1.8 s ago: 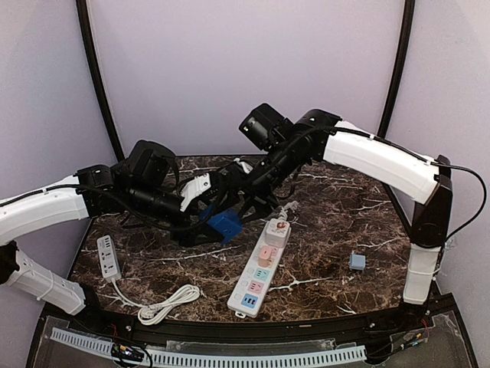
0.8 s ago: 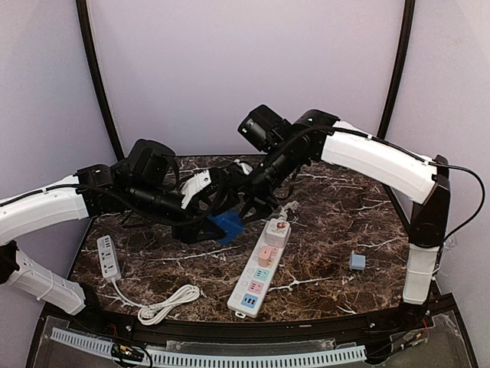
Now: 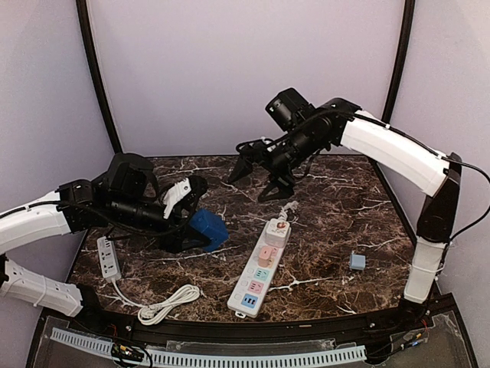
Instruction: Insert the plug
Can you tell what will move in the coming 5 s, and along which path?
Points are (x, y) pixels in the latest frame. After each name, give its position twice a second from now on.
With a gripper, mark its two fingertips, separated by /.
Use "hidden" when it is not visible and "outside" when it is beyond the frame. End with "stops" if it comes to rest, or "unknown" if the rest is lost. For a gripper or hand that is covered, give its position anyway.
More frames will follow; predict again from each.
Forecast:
dark blue cube adapter: (208, 229) (201, 231) (191, 226) (186, 225) (183, 226) (185, 226) (196, 224) (214, 223) (227, 223) (229, 227) (231, 229)
long power strip with pastel sockets: (260, 269) (260, 269) (260, 269) (259, 268) (256, 264) (254, 255) (257, 237) (260, 240) stops
robot's left gripper: (204, 222)/(209, 241) (196, 226)/(203, 241) (181, 227)/(194, 236) (172, 226)/(188, 227) (174, 228)/(190, 228) (172, 231)/(191, 227) (188, 224)/(209, 215) (213, 219)/(234, 213) (219, 222)/(240, 219) (219, 225)/(240, 223) (222, 228)/(243, 226)
robot's right gripper: (229, 182)/(258, 200) (255, 197)/(284, 194) (271, 231)/(288, 212) (276, 244)/(288, 227) (276, 240)/(286, 228) (279, 240)/(295, 233) (281, 243)/(301, 244) (283, 243)/(303, 245) (284, 236)/(317, 238) (301, 220)/(336, 221) (325, 223)/(359, 226)

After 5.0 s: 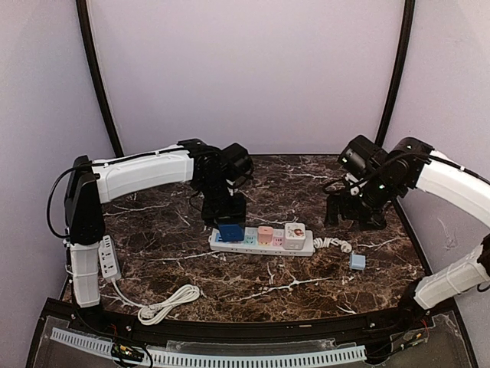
robot's left gripper: (222, 228)/(242, 226) (223, 227)/(243, 226) (224, 230)/(243, 229) (224, 228)/(244, 227) (223, 227)/(243, 226) (224, 229)/(243, 227) (224, 229)/(244, 228) (225, 231)/(245, 231) (225, 231)/(245, 231) (226, 234)/(246, 235) (225, 235)/(245, 235)

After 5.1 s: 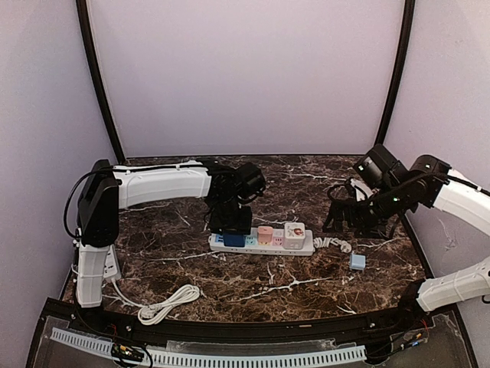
dark blue cube adapter: (234, 234) (234, 234) (234, 234) (234, 234) (234, 234) (234, 232) (234, 232) (234, 232) (234, 233) (247, 219) (272, 199)
long power strip with pastel sockets: (262, 241) (262, 241) (262, 241) (262, 241) (262, 241) (261, 241) (261, 241) (261, 241) (261, 240) (272, 226) (294, 209)
robot's left gripper: (225, 235)/(245, 235) (224, 235)/(244, 235) (224, 237)/(243, 238) (224, 237)/(244, 238) (214, 240)/(246, 242) (209, 221)/(243, 221) (183, 222)/(218, 221) (149, 240)/(182, 237) (146, 244)/(177, 240) (144, 244)/(175, 240) (113, 249)/(145, 244)
robot's right gripper: (324, 229)/(355, 235) (325, 231)/(355, 236) (324, 231)/(355, 237) (324, 231)/(355, 236) (328, 228)/(359, 234) (328, 228)/(359, 234) (311, 229)/(341, 231) (284, 234)/(315, 232) (285, 236)/(304, 234) (292, 224)/(310, 222) (319, 202)/(336, 202)

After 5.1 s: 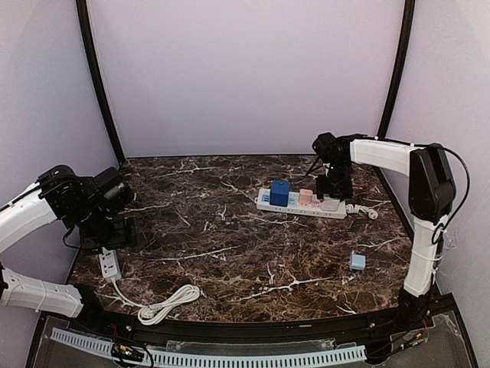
small white power strip: (109, 258) (109, 258) (109, 258) (110, 257) (111, 256) (147, 243) (202, 233) (251, 252) (262, 261) stops
robot's left gripper: (102, 250)/(135, 244) (86, 253)/(117, 242) (88, 260)/(113, 248) (101, 270)/(122, 258) (109, 266)/(121, 259) (143, 250)/(156, 247) (191, 237)/(204, 241) (242, 249)/(248, 262) (254, 256)/(255, 272) (255, 240)/(259, 272) (252, 205)/(269, 237)
robot's right gripper: (323, 201)/(342, 201) (327, 212)/(355, 208) (340, 195)/(370, 194) (347, 204)/(378, 209) (349, 215)/(379, 222) (349, 221)/(379, 228) (353, 221)/(382, 228) (358, 225)/(387, 234) (356, 232)/(386, 242) (357, 247)/(387, 256) (355, 252)/(385, 263)

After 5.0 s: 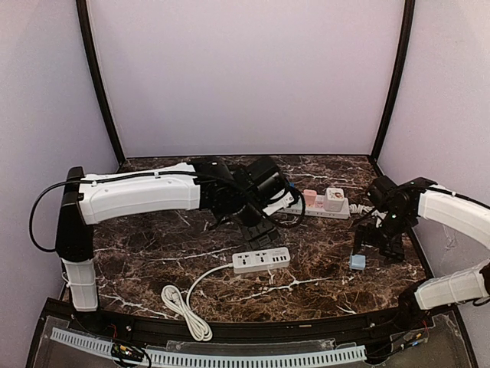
light blue charger plug: (358, 261) (358, 261) (358, 261) (358, 262) (357, 263) (355, 248) (347, 208) (338, 199) (331, 191) stops
robot's left gripper: (253, 207)/(269, 239) (234, 212)/(256, 238) (224, 215)/(249, 238) (226, 220)/(250, 243) (224, 224)/(246, 247) (224, 205)/(254, 226) (236, 191)/(262, 193) (279, 195)/(299, 193) (305, 199)/(323, 197) (312, 194)/(325, 191) (321, 193)/(332, 190)
robot's right gripper: (355, 252)/(385, 262) (355, 249)/(376, 272) (362, 245)/(368, 270) (359, 257)/(362, 277) (359, 261)/(359, 272) (357, 238)/(358, 250) (342, 203)/(344, 217) (333, 185)/(334, 201) (329, 184)/(330, 201) stops

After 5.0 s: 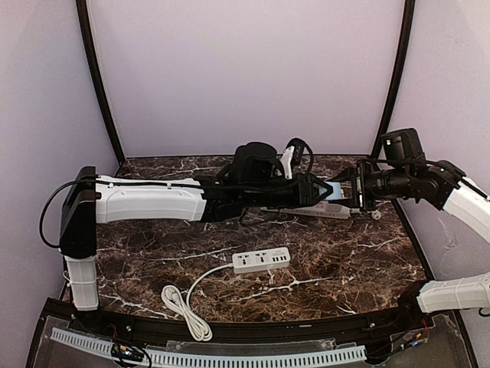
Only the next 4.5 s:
light blue charger plug: (332, 191) (329, 187) (328, 186) (328, 189) (327, 188) (322, 195) (298, 195) (263, 209) (246, 223) (239, 231)
robot's left gripper: (320, 193)/(332, 191) (326, 192)/(335, 191) (327, 192)/(335, 190) (326, 191)/(336, 190) (326, 190)/(333, 190) (323, 197)/(329, 196) (298, 194)/(305, 194) (258, 211)/(265, 215) (242, 218)/(246, 225) (237, 228)/(238, 236)
robot's right gripper: (329, 183)/(330, 200) (328, 179)/(328, 196) (326, 179)/(327, 196) (326, 181)/(327, 198) (325, 180)/(326, 197) (323, 168)/(327, 209) (322, 178)/(335, 215) (328, 194)/(351, 218) (342, 224)/(369, 237) (345, 233)/(372, 245)

